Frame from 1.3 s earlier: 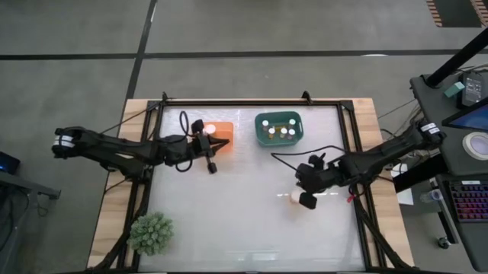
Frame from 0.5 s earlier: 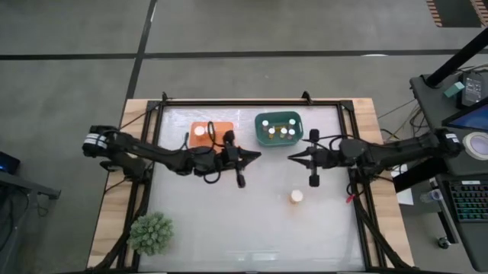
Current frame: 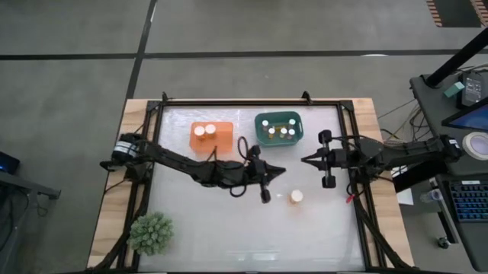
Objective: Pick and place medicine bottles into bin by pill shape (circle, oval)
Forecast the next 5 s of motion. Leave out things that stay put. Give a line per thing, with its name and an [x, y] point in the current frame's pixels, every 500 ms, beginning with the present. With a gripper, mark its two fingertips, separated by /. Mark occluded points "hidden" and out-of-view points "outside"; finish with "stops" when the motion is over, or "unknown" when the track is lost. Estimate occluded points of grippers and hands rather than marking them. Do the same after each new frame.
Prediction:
amber pill bottle with white cap: [296, 197] [296, 197] [296, 197] [296, 197] [296, 197] [296, 197] [296, 197] [296, 197] [293, 190] [276, 170] [230, 142]
robot's left gripper: [285, 170]/[285, 170] [292, 187]/[292, 187] [301, 189]/[301, 189] [302, 191]/[302, 191] [298, 191]/[300, 200] [297, 188]/[299, 204] [297, 190]/[299, 206] [297, 191]/[298, 203] [295, 186]/[298, 196] [276, 163]/[279, 173] [235, 134]/[243, 140]
robot's right gripper: [304, 158]/[304, 158] [318, 165]/[318, 165] [322, 164]/[322, 164] [322, 164]/[322, 164] [322, 164]/[322, 164] [320, 162]/[320, 162] [319, 161]/[319, 161] [319, 161]/[319, 161] [317, 160]/[317, 160] [316, 154]/[316, 154] [317, 154]/[317, 154]

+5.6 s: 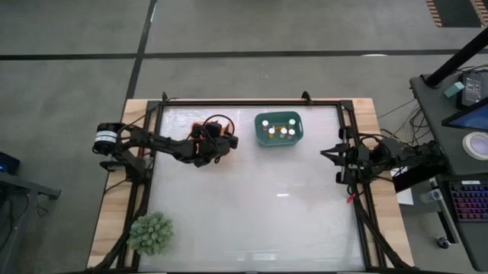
robot's left gripper: [219, 122]/[227, 124] [216, 126]/[224, 128] [219, 127]/[227, 129] [217, 126]/[227, 129] [219, 125]/[229, 129] [231, 134]/[239, 141] [227, 139]/[227, 140] [223, 137]/[223, 137] [223, 138]/[223, 138] [222, 134]/[222, 134] [234, 147]/[234, 147]

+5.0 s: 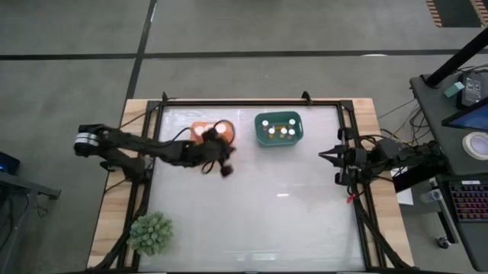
robot's left gripper: [234, 147]/[234, 147] [218, 164]/[218, 164] [203, 159]/[203, 159] [200, 148]/[200, 148] [199, 152]/[199, 152] [192, 152]/[192, 152] stops
robot's right gripper: [316, 155]/[316, 155] [316, 160]/[316, 160] [316, 160]/[316, 160] [320, 157]/[320, 157] [321, 159]/[321, 159] [318, 164]/[318, 164] [311, 165]/[311, 165] stops

